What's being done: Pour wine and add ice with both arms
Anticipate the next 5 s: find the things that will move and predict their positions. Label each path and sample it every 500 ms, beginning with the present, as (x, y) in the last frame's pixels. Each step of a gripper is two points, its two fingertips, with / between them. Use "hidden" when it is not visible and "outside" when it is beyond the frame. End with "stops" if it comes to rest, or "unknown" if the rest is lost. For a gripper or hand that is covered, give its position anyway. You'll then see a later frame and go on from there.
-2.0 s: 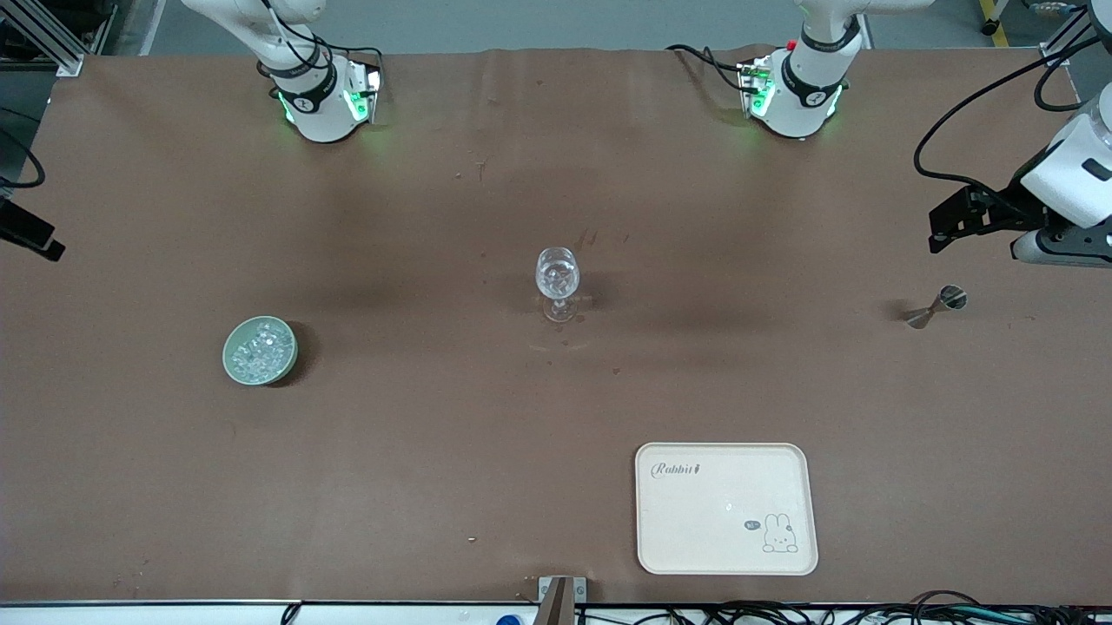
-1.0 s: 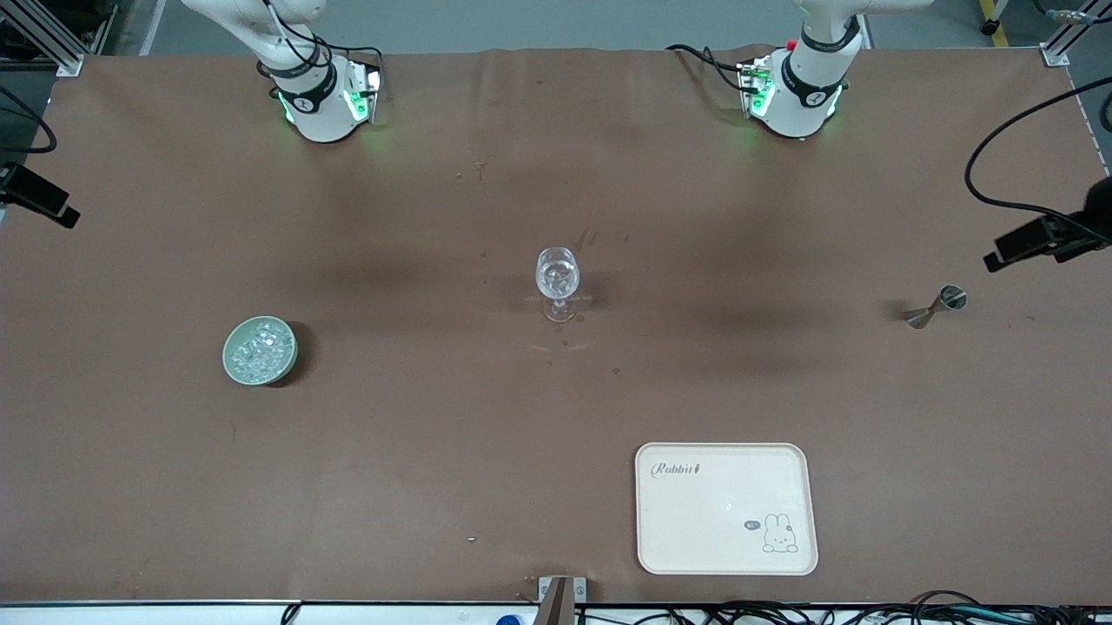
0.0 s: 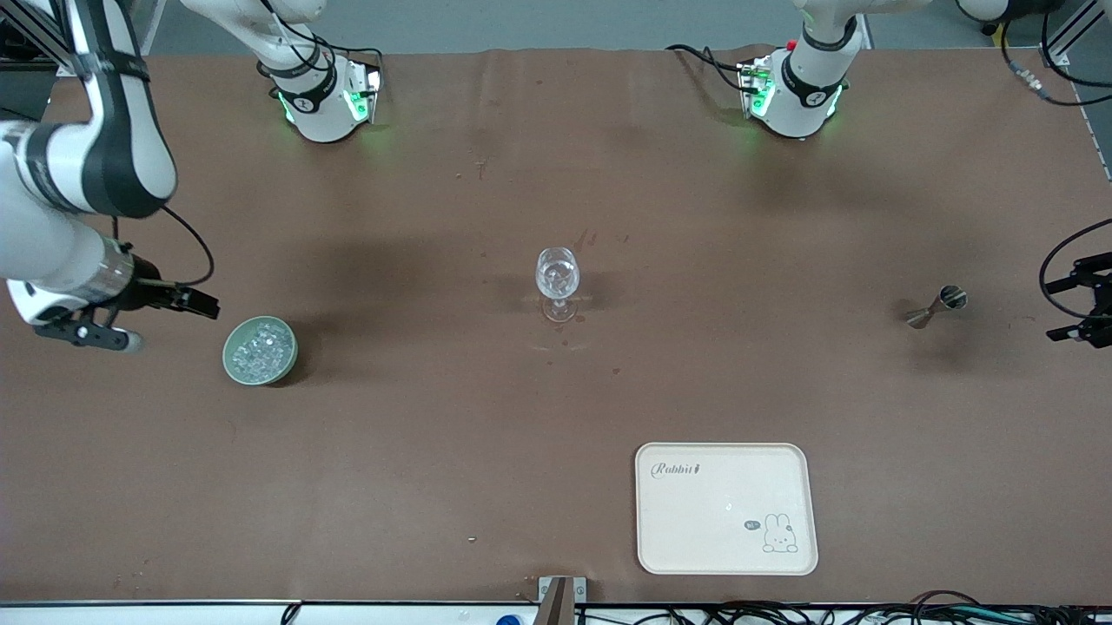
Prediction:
metal jigger: (937, 307) (937, 307) (937, 307) (937, 307) (938, 306) (942, 303) (948, 298) (896, 297) (798, 295) (692, 282) (627, 269)
robot's left gripper: (1047, 336)/(1042, 293) (989, 339)/(984, 296) (959, 333)/(950, 292) (942, 330)/(931, 289) (930, 321)/(924, 302) (933, 309)/(929, 298) (942, 303)/(938, 292) (885, 301)/(883, 289) (775, 302)/(776, 290) (677, 296)/(679, 283) (621, 290)/(624, 279)
robot's right gripper: (163, 305)/(215, 314) (223, 326)/(267, 333) (246, 335)/(275, 339) (254, 333)/(279, 337) (255, 334)/(276, 337) (255, 335)/(276, 339) (257, 336)/(276, 339) (262, 338)/(273, 340) (232, 342)/(245, 344) (169, 327)/(183, 329) (108, 253)/(124, 256)

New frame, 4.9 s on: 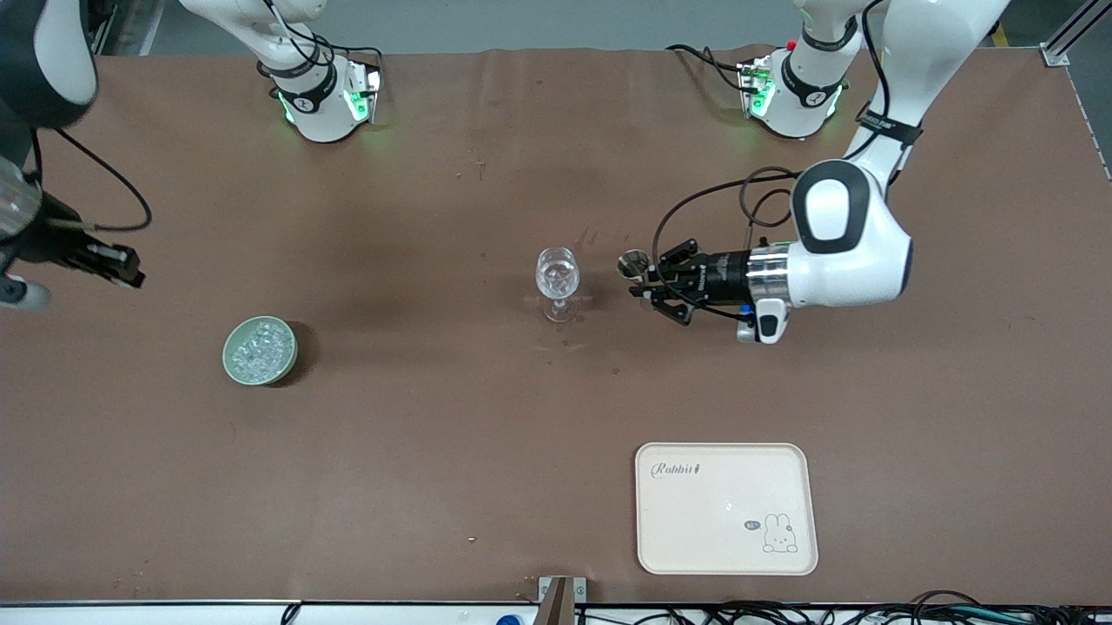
metal jigger: (634, 271) (604, 265) (586, 263) (580, 264) (578, 264) (574, 264) (628, 295) (701, 366) (744, 430) (754, 463) (751, 476)
robot's left gripper: (631, 290)/(633, 279) (599, 285)/(602, 275) (596, 284)/(600, 274) (595, 286)/(600, 276) (592, 285)/(596, 275) (587, 282)/(591, 272) (625, 304)/(627, 293) (698, 380)/(695, 367) (737, 454)/(731, 442) (747, 476)/(740, 466) (744, 492)/(737, 481)
robot's right gripper: (121, 275)/(137, 278) (67, 203)/(86, 206) (83, 214)/(101, 216) (74, 214)/(93, 216) (71, 213)/(90, 215) (71, 213)/(90, 215) (93, 213)/(112, 215) (255, 216)/(272, 218) (434, 244)/(449, 248) (517, 245)/(531, 249) (545, 244)/(558, 248)

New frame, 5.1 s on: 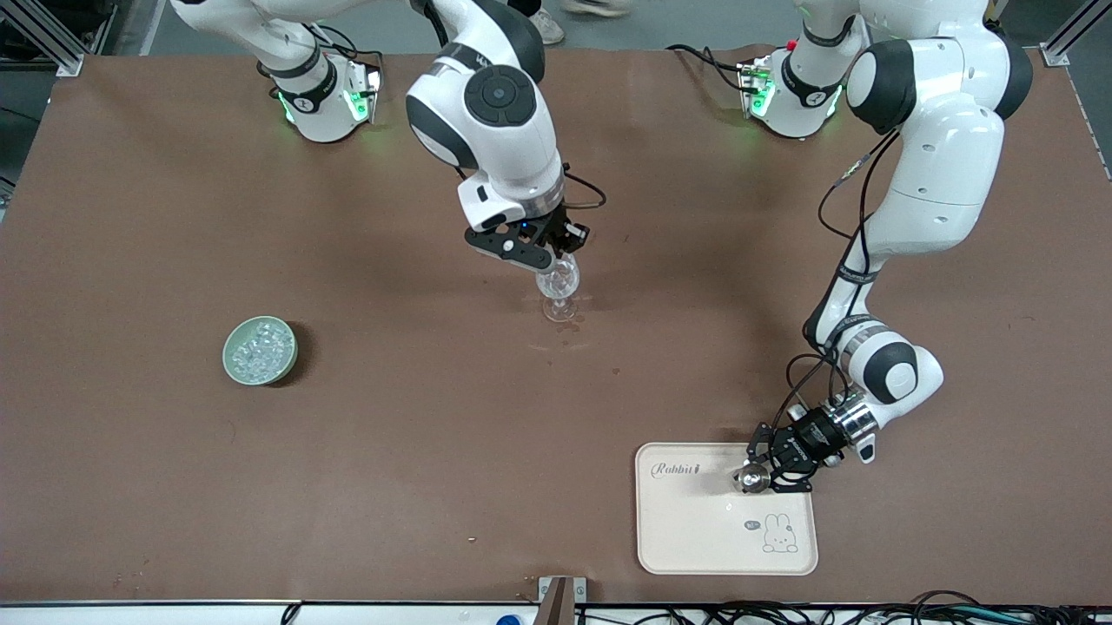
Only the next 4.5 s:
robot's left gripper: (744, 491)/(737, 481) (780, 508)/(756, 477) (807, 493)/(785, 445) (852, 486)/(850, 440) (943, 473)/(959, 430) (961, 388)/(1016, 378) (976, 270)/(1045, 271) (961, 246)/(1031, 249) (947, 242)/(1019, 244) (944, 240)/(1015, 241)
robot's right gripper: (545, 248)/(558, 253) (547, 258)/(560, 262) (550, 255)/(563, 259) (547, 259)/(560, 263) (544, 259)/(562, 264) (535, 257)/(570, 268) (427, 277)/(481, 301) (216, 296)/(280, 323) (63, 257)/(136, 274) outside/(72, 241)

